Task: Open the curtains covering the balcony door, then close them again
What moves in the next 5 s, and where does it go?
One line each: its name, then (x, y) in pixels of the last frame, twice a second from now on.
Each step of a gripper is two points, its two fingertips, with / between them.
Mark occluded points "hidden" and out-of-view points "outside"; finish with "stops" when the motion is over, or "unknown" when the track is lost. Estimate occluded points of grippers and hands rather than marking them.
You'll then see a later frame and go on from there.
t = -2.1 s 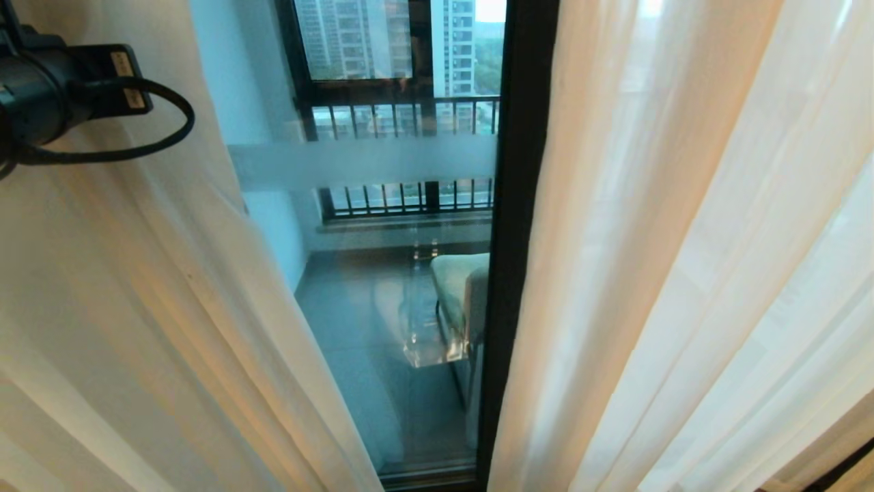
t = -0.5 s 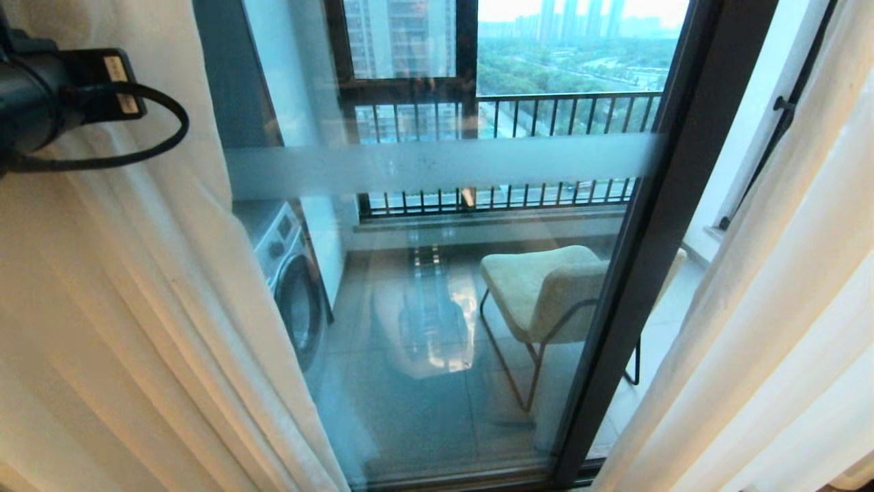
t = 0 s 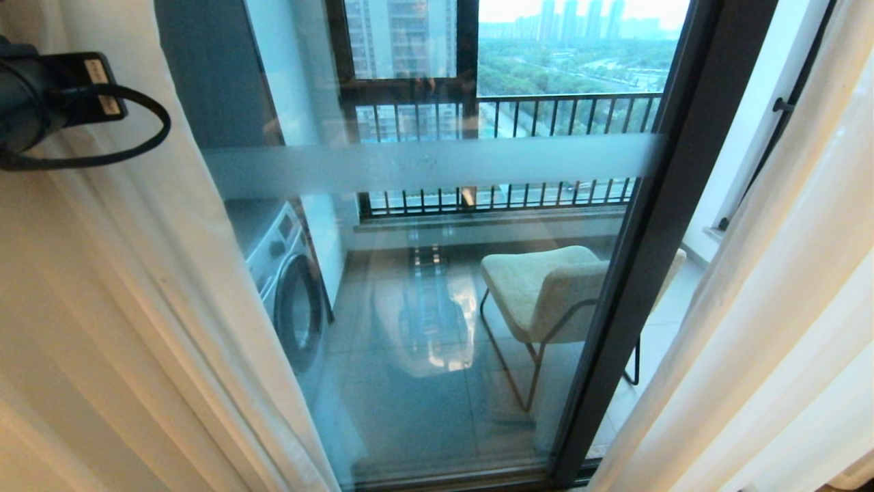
white sheer curtain: (126, 284) (132, 283) (135, 275) (136, 268) (144, 263) (182, 248) (212, 239) (213, 239) (197, 241) (176, 246) (154, 255)
white sheer curtain: (778, 325) (766, 289) (757, 275) (752, 269) (760, 285) (778, 329) (793, 358) stops
robot's left gripper: (82, 88)/(86, 88) (76, 91)/(80, 91) (78, 93)/(82, 93) (78, 95)/(82, 94) (77, 93)/(81, 93) (72, 92)/(76, 92) (74, 93)/(78, 93) (75, 108)/(79, 108) (13, 71)/(17, 71) outside outside

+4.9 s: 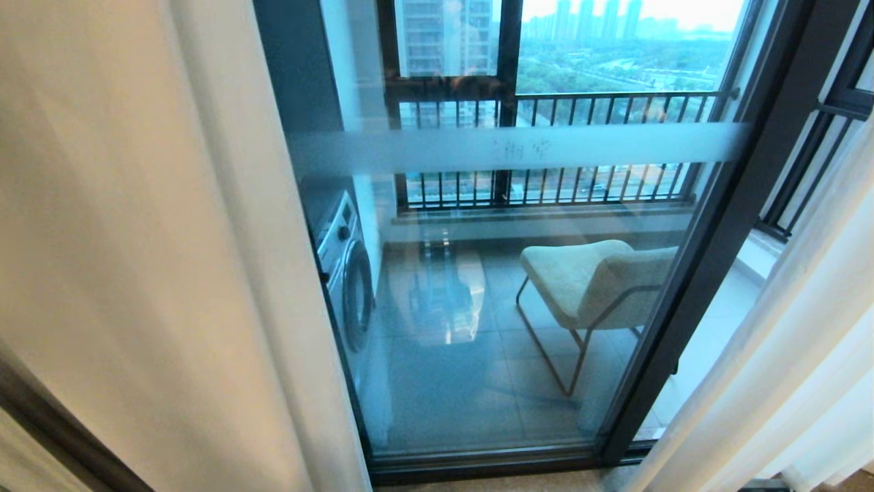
white sheer curtain: (164, 246) (129, 279) (94, 315) (71, 363) stops
robot's left gripper: outside outside outside outside outside outside outside outside outside (2, 363)/(5, 363) (47, 483)/(50, 483)

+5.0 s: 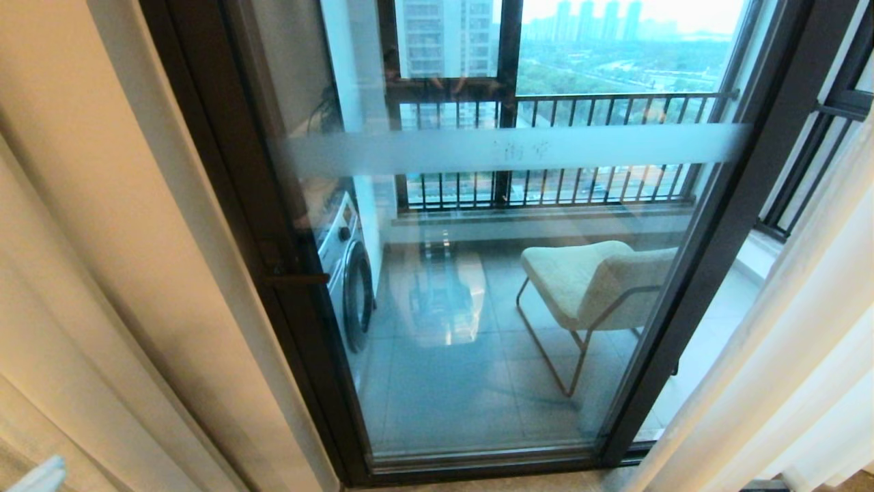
white sheer curtain: (71, 366) (71, 366) (71, 366) (71, 366) (71, 366) (72, 366) (72, 366) (67, 381) (73, 369) (71, 376) (55, 411)
white sheer curtain: (796, 362) (796, 362) (796, 362) (796, 362) (796, 362) (797, 362) (797, 362) (787, 346) (784, 332) (774, 309) (744, 278)
robot's left gripper: (47, 483)/(50, 483) outside stops

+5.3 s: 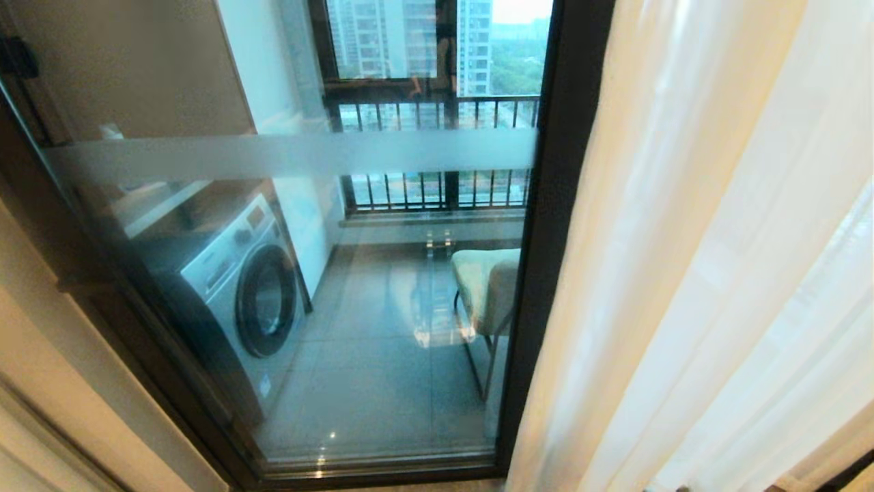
white sheer curtain: (713, 257) (682, 247) (672, 245) (663, 243) stops
robot's right gripper: outside outside outside outside outside outside (772, 286)/(772, 284) (558, 224)/(566, 206) (517, 216)/(552, 190) (467, 162)/(526, 146) (451, 150)/(519, 139)

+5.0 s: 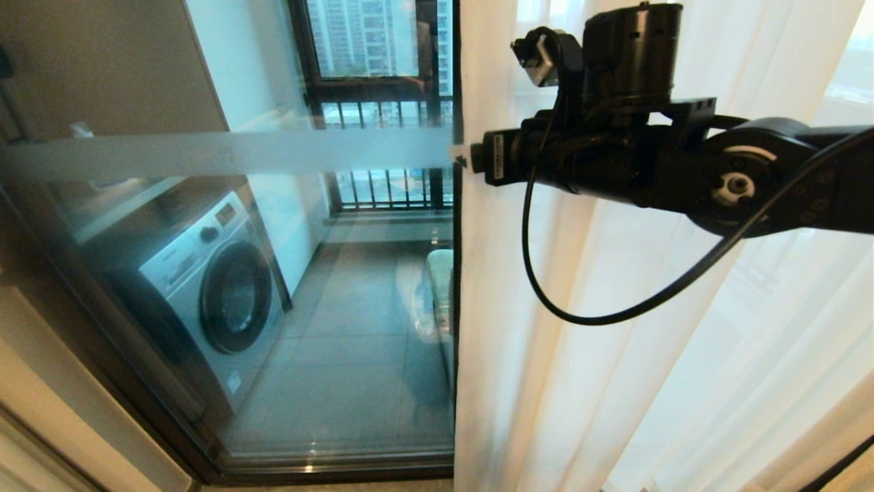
white sheer curtain: (662, 243) (669, 243) (676, 245) (679, 246) (682, 247) (685, 248) (695, 252) (706, 254) stops
robot's right gripper: (451, 150)/(519, 139) (470, 107)/(540, 102) (504, 70)/(576, 71) (510, 49)/(584, 53) (508, 47)/(581, 52) (534, 28)/(564, 31) (588, 14)/(590, 14) outside outside outside outside

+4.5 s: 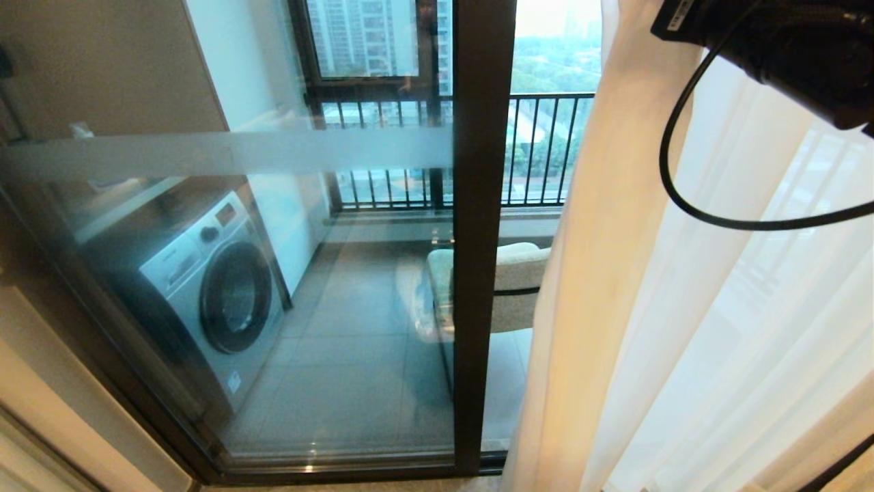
white sheer curtain: (30, 459) (30, 459) (29, 461) (26, 465) (20, 472) (15, 478) (9, 483) hidden hidden hidden hidden
white sheer curtain: (712, 254) (712, 255) (707, 255) (701, 254) (688, 249) (670, 242) (639, 236) (623, 231) (610, 226) (585, 225) (560, 225)
robot's right gripper: outside outside outside outside outside outside outside outside (689, 2)/(692, 2) stops

